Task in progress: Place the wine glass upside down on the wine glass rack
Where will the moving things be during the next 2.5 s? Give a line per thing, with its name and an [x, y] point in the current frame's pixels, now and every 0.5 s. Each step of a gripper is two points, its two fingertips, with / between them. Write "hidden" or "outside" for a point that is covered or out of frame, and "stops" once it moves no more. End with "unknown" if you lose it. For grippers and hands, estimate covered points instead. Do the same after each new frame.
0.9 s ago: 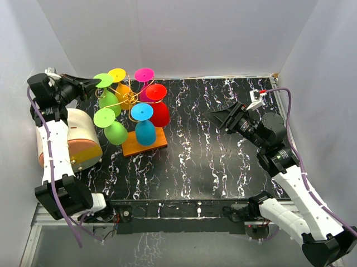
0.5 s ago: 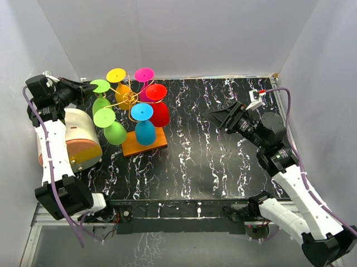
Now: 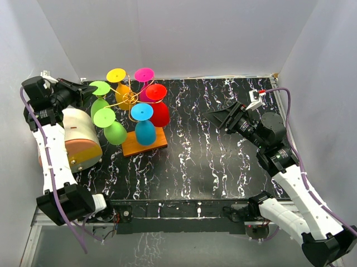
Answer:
robot's left gripper: [96, 88]/[96, 87] [99, 94]/[99, 92] [90, 98]/[93, 92] [89, 105]/[105, 95] [69, 118]/[93, 109] [87, 117]/[111, 117]
robot's right gripper: [204, 113]/[211, 116] [204, 113]/[211, 116] [204, 113]/[211, 116] [206, 116]/[215, 119] [228, 108]/[248, 114] [244, 105]/[266, 114]

